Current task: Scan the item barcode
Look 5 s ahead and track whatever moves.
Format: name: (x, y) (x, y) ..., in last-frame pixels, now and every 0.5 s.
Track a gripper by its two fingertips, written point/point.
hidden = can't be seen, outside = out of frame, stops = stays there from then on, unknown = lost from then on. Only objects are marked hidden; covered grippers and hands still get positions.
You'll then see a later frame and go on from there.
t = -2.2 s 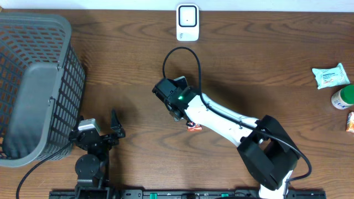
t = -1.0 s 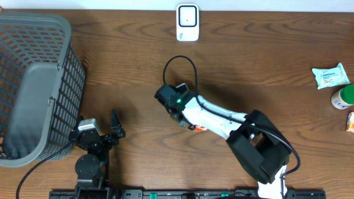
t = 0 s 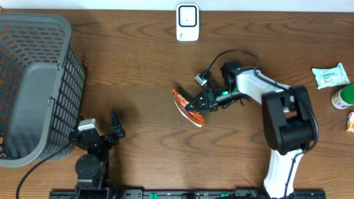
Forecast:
red-orange candy bar: (188, 108) (187, 112) (185, 103) (183, 83) (180, 37) (180, 11) (192, 16) (216, 23) (278, 44) (303, 76) (326, 86)
light teal wipes packet: (331, 76) (331, 76) (331, 76) (331, 76) (331, 76) (331, 76) (331, 76) (331, 76) (331, 76) (331, 76) (346, 80)
robot's right gripper: (186, 109)/(186, 109) (186, 112)/(186, 112) (188, 110)/(188, 110) (180, 83)/(180, 83) (180, 31)/(180, 31) (181, 3)/(181, 3) (191, 4)/(191, 4) (211, 18)/(211, 18) (289, 39)/(289, 39) (305, 76)/(305, 76) (309, 73)/(334, 82)

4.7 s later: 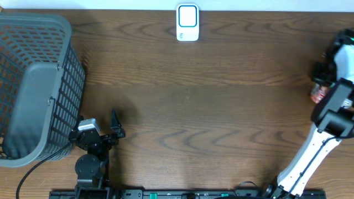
robot's right gripper: (324, 85)/(325, 86) (311, 41)/(340, 50) (347, 5)/outside outside (340, 80)/outside (298, 104)/(334, 109) (276, 105)/(305, 110) (269, 110)/(297, 116) stops

